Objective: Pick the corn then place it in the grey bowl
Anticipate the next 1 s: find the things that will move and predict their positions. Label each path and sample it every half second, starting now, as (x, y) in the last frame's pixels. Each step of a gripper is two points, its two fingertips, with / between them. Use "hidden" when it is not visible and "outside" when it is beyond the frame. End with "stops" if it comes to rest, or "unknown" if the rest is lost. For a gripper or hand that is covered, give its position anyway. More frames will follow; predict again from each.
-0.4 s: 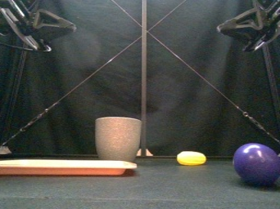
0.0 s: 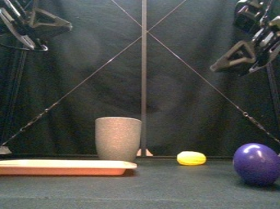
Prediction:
right gripper: (211, 68)/(213, 69) (196, 110)/(197, 112) (195, 134)/(202, 137)

